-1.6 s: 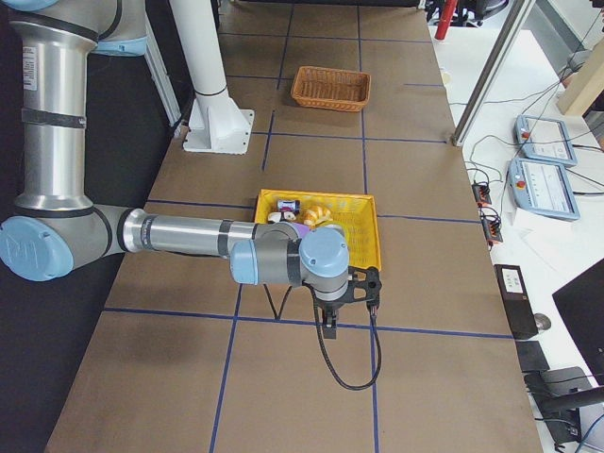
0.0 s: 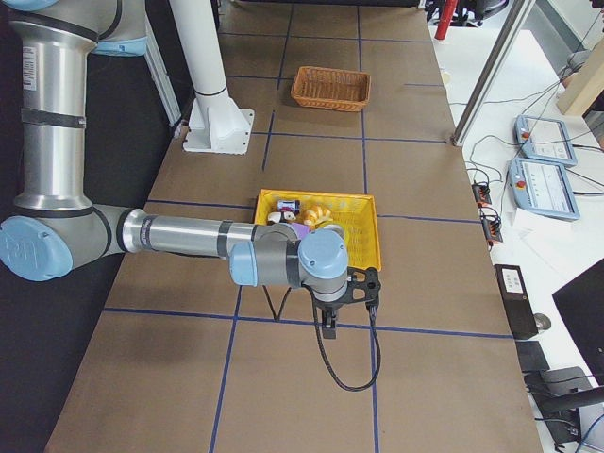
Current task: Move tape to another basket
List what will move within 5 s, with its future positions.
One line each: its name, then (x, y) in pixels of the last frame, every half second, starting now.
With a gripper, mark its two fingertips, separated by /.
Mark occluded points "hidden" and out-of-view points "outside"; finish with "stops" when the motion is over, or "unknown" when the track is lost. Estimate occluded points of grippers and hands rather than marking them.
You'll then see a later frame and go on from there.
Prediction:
yellow tape roll: (331, 238) (331, 238) (331, 238) (331, 238) (331, 238) (331, 238) (331, 238) (333, 236) (335, 233) (340, 225) (354, 199)
robot's right gripper: (333, 293)/(332, 329) (337, 282)/(339, 316) (347, 245)/(353, 275) (344, 227)/(347, 254) (340, 221)/(343, 245) (336, 228)/(340, 251) (331, 235)/(334, 258) (331, 238)/(334, 260) (332, 248)/(333, 253) (339, 235)/(340, 240) (354, 207)/(354, 212)

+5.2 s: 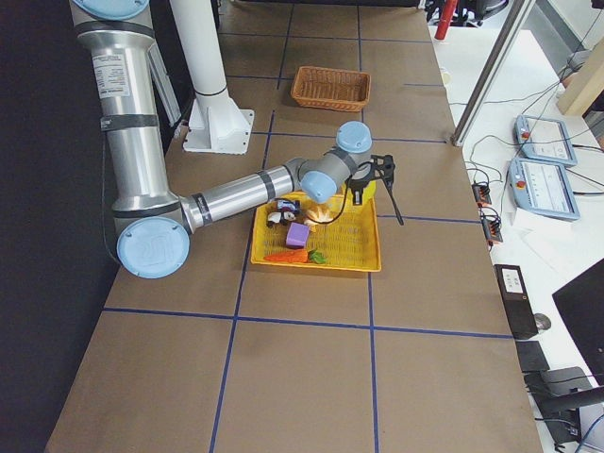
yellow tape roll: (361, 188) (352, 139) (339, 104) (322, 78) (308, 60) (296, 49) (287, 43) (281, 40) stops
robot's left gripper: outside/(343, 1) (348, 4)/(347, 8) (345, 36)/(347, 37) (339, 46)/(344, 42) (329, 42)/(338, 32) (320, 34)/(330, 16) (308, 29)/(319, 8) (298, 33)/(309, 12) (287, 37)/(298, 17) (280, 40)/(291, 20) (275, 42)/(287, 21)
robot's right gripper: (359, 188)/(359, 193) (350, 139)/(349, 144) (333, 112)/(331, 117) (317, 88)/(316, 93) (304, 71)/(303, 76) (293, 59)/(292, 64) (282, 52)/(281, 57) stops

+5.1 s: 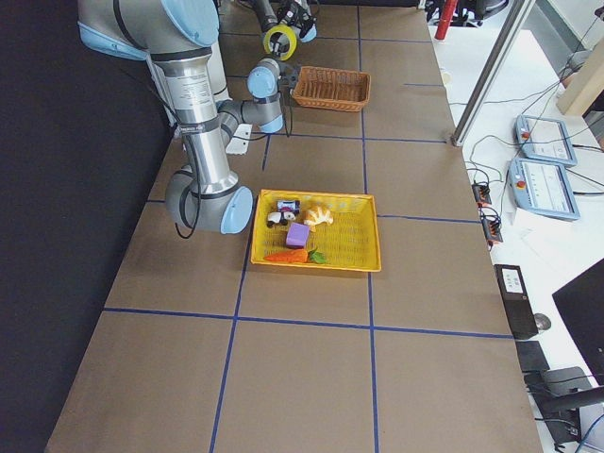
yellow tape roll: (280, 42) (277, 42) (273, 42) (277, 39) (284, 36) (298, 36) (313, 36) (323, 42) (326, 51) (326, 66) (327, 77)
robot's left gripper: (274, 42)/(286, 22) (272, 43)/(283, 25) (275, 40)/(279, 33) (275, 38)/(278, 34) (287, 33)/(289, 29) (310, 27)/(312, 24) (318, 34)/(319, 31) (324, 46)/(325, 45) (322, 72)/(322, 71) (323, 82)/(322, 83) (327, 84)/(326, 86)
robot's right gripper: (279, 53)/(277, 58) (279, 53)/(277, 58) (280, 47)/(276, 64) (281, 43)/(275, 67) (282, 44)/(277, 68) (292, 45)/(287, 70) (310, 57)/(306, 82) (326, 76)/(323, 100) (341, 108)/(342, 130) (349, 131)/(353, 150) (354, 145)/(359, 165)

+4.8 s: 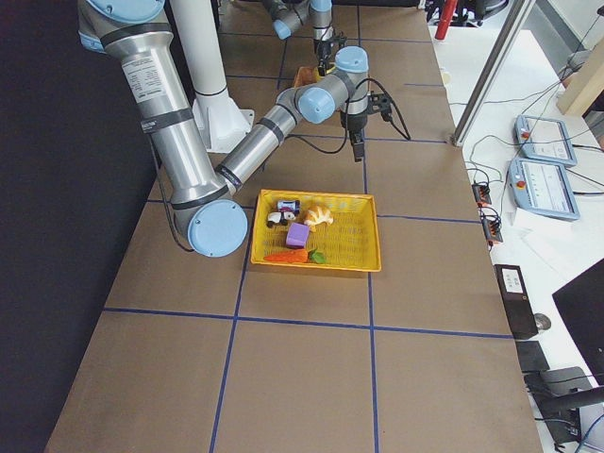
yellow tape roll: (326, 75) (328, 80) (330, 85) stops
robot's left gripper: (325, 83)/(324, 85) (328, 85)/(327, 87) (332, 78)/(328, 87) (341, 51)/(336, 61) (352, 16)/(347, 24) outside/(353, 5) outside/(347, 5) outside/(338, 4) stops
robot's right gripper: (352, 140)/(357, 160) (354, 151)/(360, 171) (354, 156)/(360, 177) (356, 179)/(365, 202) (348, 226)/(357, 254) (335, 265)/(343, 296) (334, 267)/(340, 299) (333, 267)/(338, 300) (328, 271)/(332, 304) (326, 282)/(327, 316) (329, 291)/(329, 326)

